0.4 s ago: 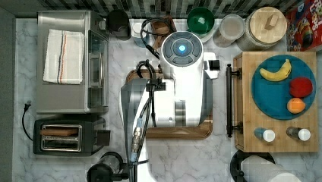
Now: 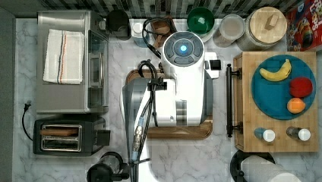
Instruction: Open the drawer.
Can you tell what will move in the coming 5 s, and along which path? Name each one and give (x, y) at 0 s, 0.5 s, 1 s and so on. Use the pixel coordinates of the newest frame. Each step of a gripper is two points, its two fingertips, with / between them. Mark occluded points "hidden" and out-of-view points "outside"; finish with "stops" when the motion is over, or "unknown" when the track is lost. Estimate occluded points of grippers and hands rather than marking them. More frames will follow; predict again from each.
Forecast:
gripper: (192, 89)/(172, 73) (192, 89)/(171, 75) (203, 96)/(179, 91) (219, 93)/(195, 91) (236, 90)/(212, 90) (249, 88)/(225, 88) (247, 93)/(224, 93) (237, 102)/(216, 101) (235, 104)/(215, 102) (235, 104)/(214, 101) (232, 104)/(211, 99)

